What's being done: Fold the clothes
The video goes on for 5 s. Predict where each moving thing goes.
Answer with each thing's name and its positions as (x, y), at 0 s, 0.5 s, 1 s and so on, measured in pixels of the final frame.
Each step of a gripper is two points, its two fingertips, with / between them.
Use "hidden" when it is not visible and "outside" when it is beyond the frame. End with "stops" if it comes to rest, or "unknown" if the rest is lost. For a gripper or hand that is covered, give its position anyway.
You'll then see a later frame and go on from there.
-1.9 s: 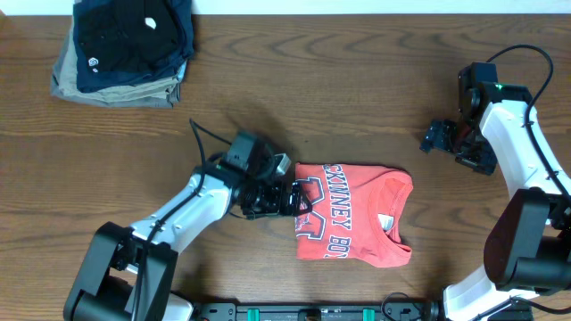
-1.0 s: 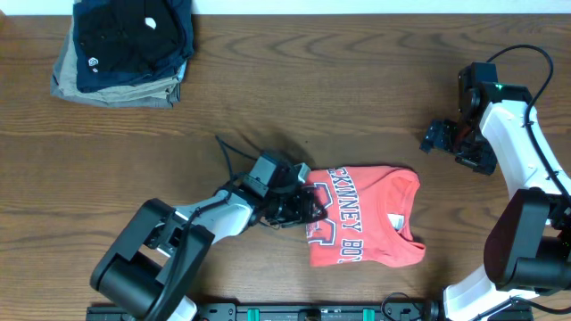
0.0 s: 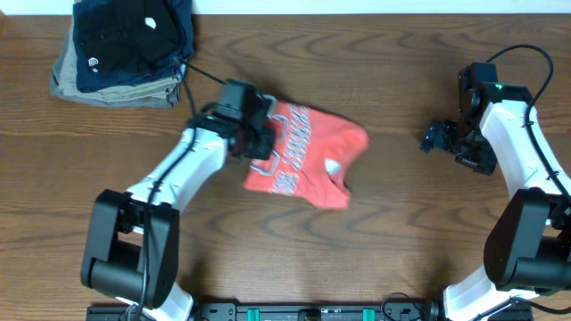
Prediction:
red printed T-shirt: (305, 153) (263, 106) (221, 59) (211, 41) (221, 42) (180, 32) (145, 30) (133, 30) stops
robot's left gripper: (267, 139)/(268, 140) (218, 71)/(219, 71) (177, 40)/(178, 40) (168, 12)/(170, 13) (186, 19)/(188, 20) (139, 4)/(140, 4) (62, 53)/(87, 42) (53, 31)/(97, 13) (114, 43)/(159, 34) (128, 46)/(143, 14) (133, 39)/(139, 10)

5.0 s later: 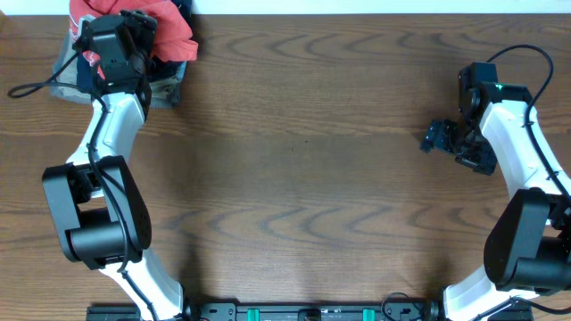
robot's left gripper: (133, 39)/(139, 10) (134, 34)/(136, 24) (130, 22)/(130, 21) (118, 5)/(118, 4) outside (81, 2)/outside outside (134, 17)/(135, 17) outside outside (125, 1)/(126, 1)

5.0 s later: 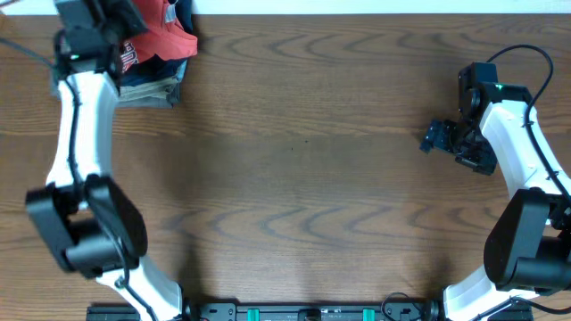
robot's left gripper: (125, 1)/(126, 1) (159, 40)/(160, 40) (155, 25)/(156, 25) (145, 5)/(146, 5) outside (74, 2)/outside (83, 34)/(118, 15) (52, 6)/outside (57, 33)/(105, 8) (112, 161)/(159, 140) (141, 249)/(187, 231)

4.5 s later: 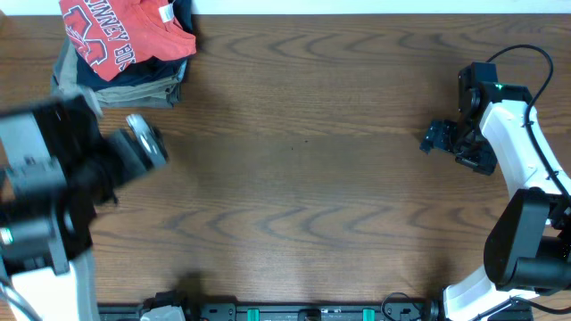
robot's left gripper: (112, 161)/(159, 140) (141, 249)/(187, 231) (142, 241)/(187, 222) (171, 196)/(213, 201) (162, 187)/(204, 190) (149, 182)/(191, 177) (143, 186)/(185, 179) stops
robot's right gripper: (430, 152)/(472, 169) (430, 152)/(472, 169) (430, 152)/(472, 169) (430, 152)/(472, 169) (430, 152)/(472, 169) (430, 152)/(472, 169) (430, 152)/(472, 169) (430, 152)/(472, 169) (430, 152)/(472, 169) (432, 138)/(477, 156) (429, 117)/(475, 133)

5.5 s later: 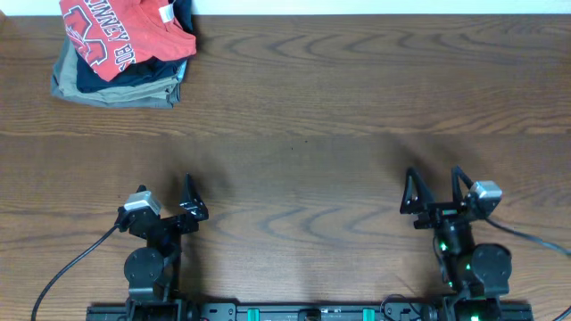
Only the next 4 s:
robot's right gripper: (410, 170)/(451, 169) (418, 174)/(462, 174) (415, 178)/(461, 179) stops

